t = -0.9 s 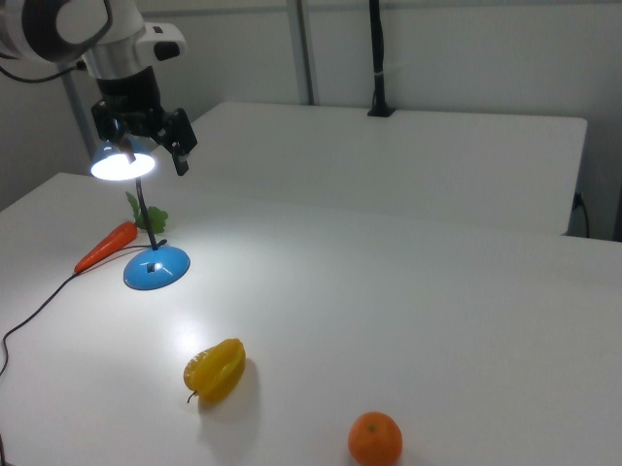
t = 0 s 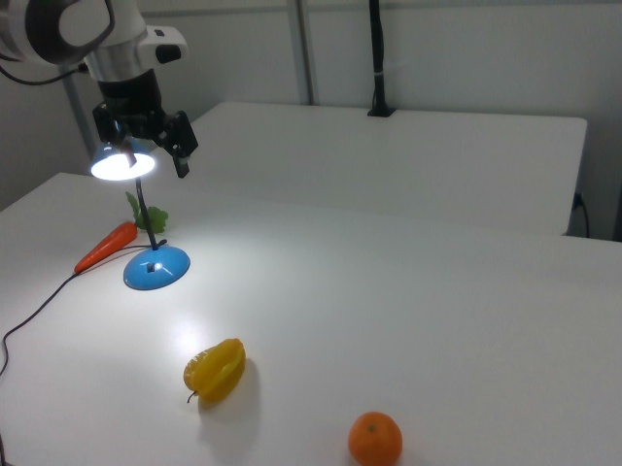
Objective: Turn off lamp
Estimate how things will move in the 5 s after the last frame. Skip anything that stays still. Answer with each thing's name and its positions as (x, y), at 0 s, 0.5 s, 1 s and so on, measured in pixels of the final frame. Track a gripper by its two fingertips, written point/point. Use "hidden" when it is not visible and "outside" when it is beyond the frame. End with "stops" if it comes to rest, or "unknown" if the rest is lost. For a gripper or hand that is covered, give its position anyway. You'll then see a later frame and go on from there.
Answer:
gripper: (184, 175)/(137, 167) (183, 176)/(139, 169) (167, 180)/(159, 179) (161, 182)/(161, 182) (155, 200)/(155, 200) (154, 223)/(153, 223) (157, 236)/(156, 236) (148, 248)/(148, 248) (152, 259)/(152, 260) (153, 268)/(153, 268) (152, 268)/(152, 268)

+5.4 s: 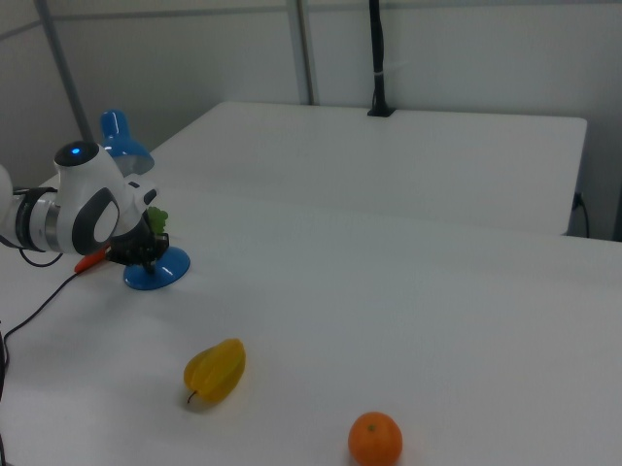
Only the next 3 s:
gripper: (153, 270)/(152, 270) (152, 271)/(152, 271) (146, 286)/(146, 287) (133, 285)/(127, 285) (142, 250)/(100, 247) (157, 203)/(113, 197) (181, 177)/(135, 170)

